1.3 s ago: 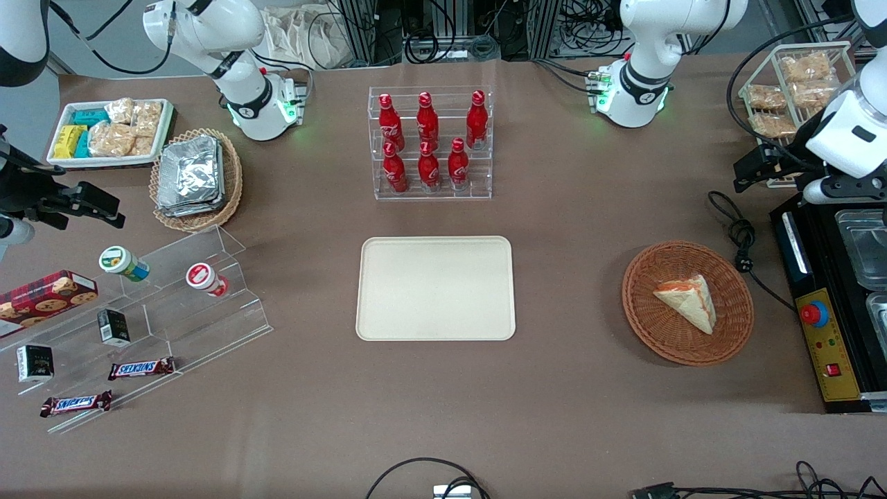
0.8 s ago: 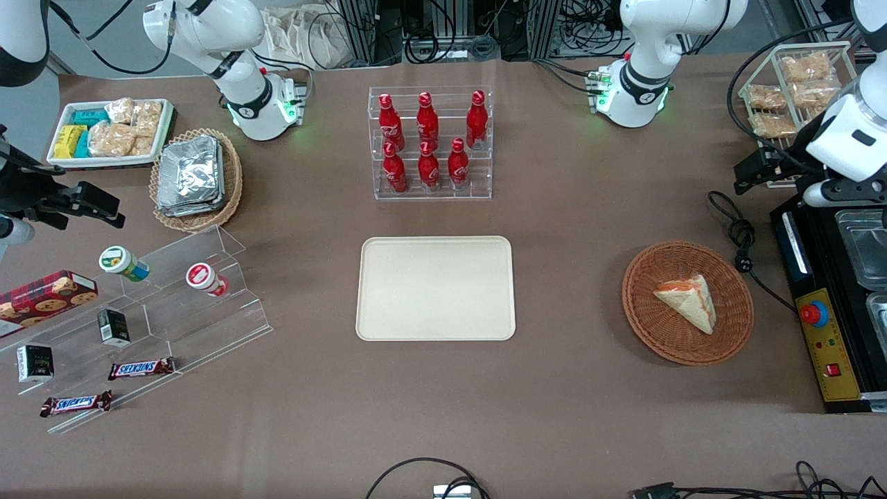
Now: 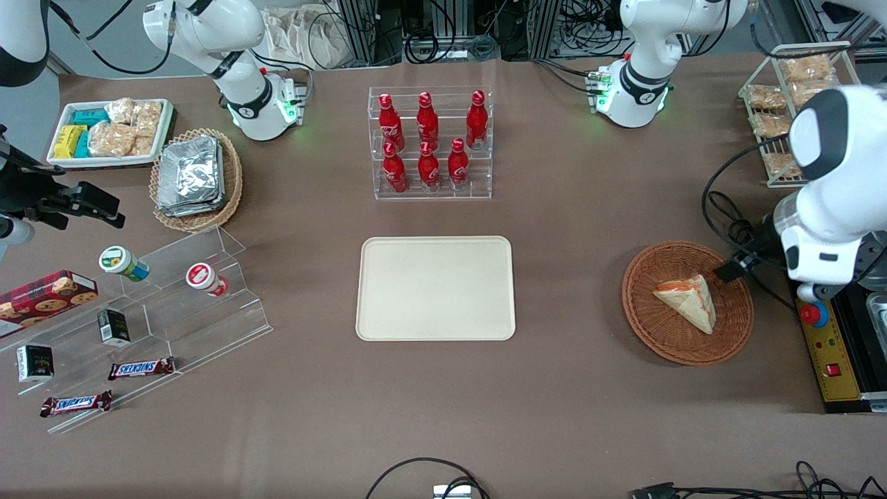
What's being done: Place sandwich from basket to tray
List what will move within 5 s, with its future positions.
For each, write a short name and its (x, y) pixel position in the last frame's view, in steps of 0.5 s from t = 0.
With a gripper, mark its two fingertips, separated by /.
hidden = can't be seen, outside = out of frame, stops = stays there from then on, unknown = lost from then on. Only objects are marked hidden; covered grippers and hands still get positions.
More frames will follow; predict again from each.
triangular sandwich: (689, 301) (689, 301) (689, 301) (689, 302) (683, 299) (666, 288) (635, 273) (522, 294) (490, 302) (489, 302) hidden
gripper: (718, 274)/(752, 245) (698, 307)/(725, 277) (686, 306)/(709, 277) (679, 307)/(699, 282) (684, 299)/(692, 291) (705, 291)/(714, 288) (637, 255)/(647, 255) (524, 264)/(532, 265) (491, 287)/(498, 287) (489, 291)/(496, 291) (476, 294)/(507, 295)

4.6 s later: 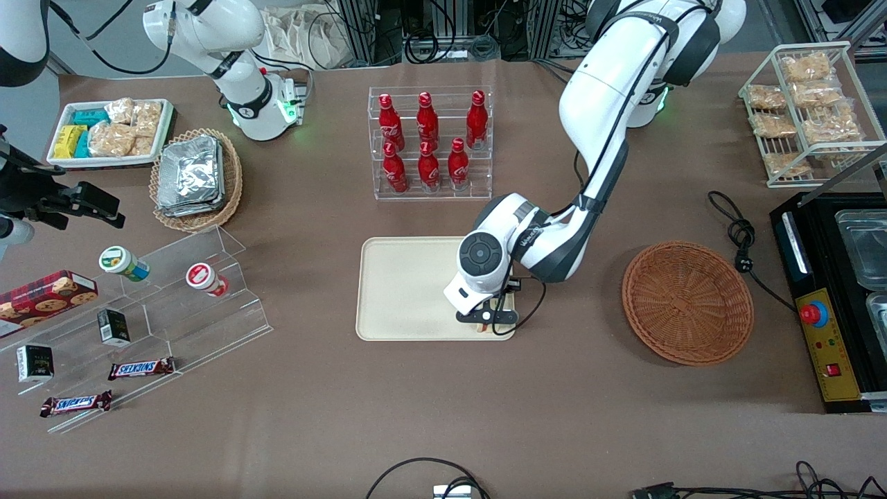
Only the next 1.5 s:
gripper: (488, 291)/(497, 291) (476, 296)/(510, 296) (529, 310)/(575, 305) (661, 272)/(713, 265)

